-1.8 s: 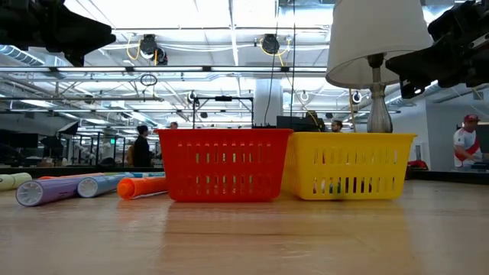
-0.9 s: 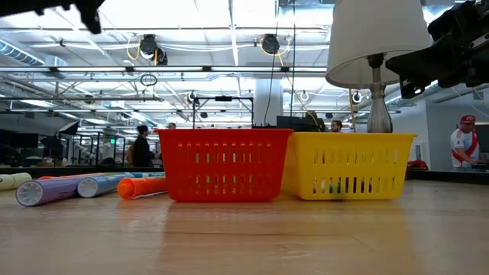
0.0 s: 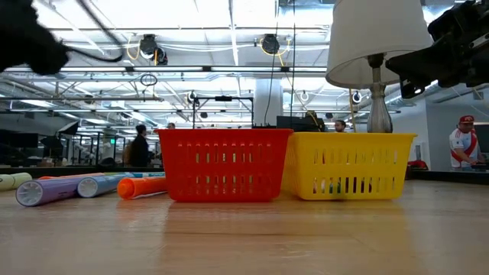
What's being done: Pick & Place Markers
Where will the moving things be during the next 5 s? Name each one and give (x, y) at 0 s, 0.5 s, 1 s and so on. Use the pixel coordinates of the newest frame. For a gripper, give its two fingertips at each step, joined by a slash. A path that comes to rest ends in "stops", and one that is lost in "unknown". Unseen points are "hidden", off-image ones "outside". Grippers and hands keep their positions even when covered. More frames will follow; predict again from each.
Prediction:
pink marker: hidden hidden hidden hidden hidden hidden hidden (6, 167) (48, 136) (117, 85) hidden
blue marker: hidden hidden hidden hidden hidden hidden (15, 177) (27, 177) (31, 177) (30, 177) (23, 177)
pale yellow marker: (12, 182) (12, 182) (15, 182) (11, 182) (12, 182) (14, 182) (20, 183) (28, 185) stops
robot's left gripper: outside outside outside outside outside outside outside outside (9, 135)/(18, 133) (121, 83)/(128, 74) (196, 26)/(201, 12)

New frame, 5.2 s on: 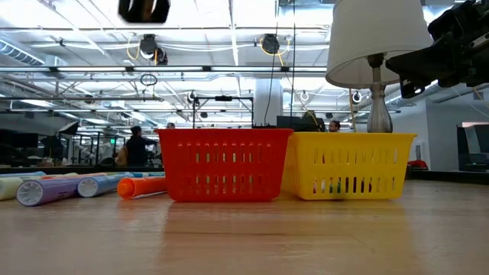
pink marker: hidden (214, 9) (222, 78) (224, 117) (221, 119) (220, 127) (219, 126) (218, 143) (217, 165) (216, 187) (216, 187)
robot's left gripper: outside (218, 18)/(225, 7) (230, 87)/(238, 79) (226, 121)/(235, 116) (222, 125)/(231, 119) (220, 132)/(229, 127) (220, 132)/(230, 126) (216, 135)/(234, 123) (165, 107)/(178, 96) (77, 59)/(89, 57) (5, 101)/(20, 108)

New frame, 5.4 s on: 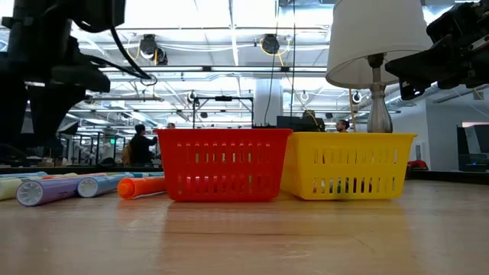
blue marker: (18, 177) (17, 177) (16, 177) (15, 177) (13, 178) (11, 178) (11, 178) (11, 178) (11, 178) (11, 178) (31, 178)
robot's left gripper: (6, 138)/(37, 144) (6, 138)/(46, 142) outside/(31, 158) outside/(39, 175) outside/(42, 177) outside/(25, 192) outside/(25, 193) outside/(24, 194) outside/(26, 194) outside/(19, 193) (4, 192)/(21, 193)

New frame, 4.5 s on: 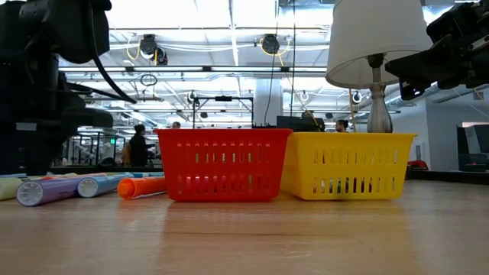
blue marker: (11, 178) (31, 178) (70, 145) (115, 105) (160, 67) (189, 54) (223, 46) (230, 84) (220, 118) (221, 120) (223, 119)
robot's left gripper: outside/(19, 193) (4, 192)/(21, 193) (49, 169)/(57, 169) (120, 112)/(126, 109) (174, 64)/(178, 58) (194, 63)/(198, 56) (219, 55)/(222, 47) (238, 91)/(245, 85) (220, 126)/(230, 122) (219, 129)/(230, 124) (226, 127)/(237, 122)

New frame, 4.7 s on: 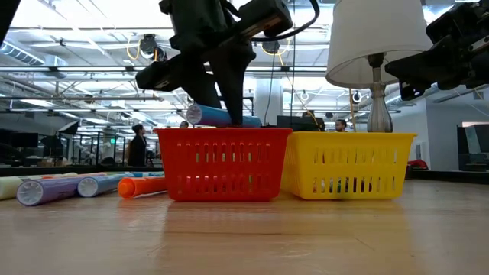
pink marker: (216, 187) (216, 187) (216, 187) (215, 187) (204, 186) (179, 186) (164, 186) (164, 186) (164, 186) (164, 186) (198, 186)
blue marker: (224, 119) (223, 120) (222, 120) (228, 157) (222, 186) (199, 186) (186, 186) (186, 186) (186, 186) (186, 186) (217, 186)
orange highlighter: (147, 186) (147, 186) (147, 186) (147, 186) (144, 186) (137, 186) (133, 186) (133, 186) (133, 186) (133, 186) (145, 186)
red plastic basket: (223, 164) (223, 164) (223, 164) (224, 164) (216, 164) (194, 164) (180, 164) (180, 164) (180, 164) (180, 164) (210, 164)
robot's left gripper: (225, 127)/(236, 122) (226, 127)/(237, 122) (224, 127)/(236, 122) (217, 130)/(243, 119) (161, 136)/(183, 130) (150, 75)/(171, 65) (100, 114)/(122, 118) (103, 129)/(128, 132) (90, 125)/(114, 131) (88, 134)/(112, 143) (110, 141)/(137, 145)

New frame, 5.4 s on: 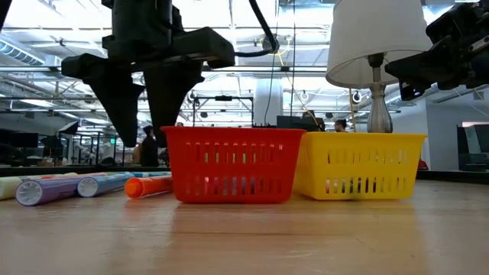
pale yellow marker: (32, 186) (32, 186) (32, 186) (24, 186) (27, 185) (26, 185) (25, 185) (22, 184) (24, 184) (26, 184) (28, 183)
purple marker: (55, 190) (55, 190) (55, 190) (92, 189) (128, 189) stops
light blue marker: (105, 185) (105, 185) (105, 185) (132, 185) (161, 185) stops
orange highlighter: (154, 186) (153, 186) (143, 186) (155, 186) (179, 186) stops
orange marker: (73, 181) (73, 181) (73, 181) (92, 183) (117, 184) (125, 184) stops
robot's left gripper: (127, 144)/(156, 145) (63, 124)/(84, 133) (39, 152)/(63, 158) (30, 181)/(50, 180) (33, 180)/(52, 180) (20, 202)/(41, 203) outside/(19, 204) outside/(11, 199) (4, 199)/(21, 199) (22, 198)/(28, 198) (27, 197)/(34, 198)

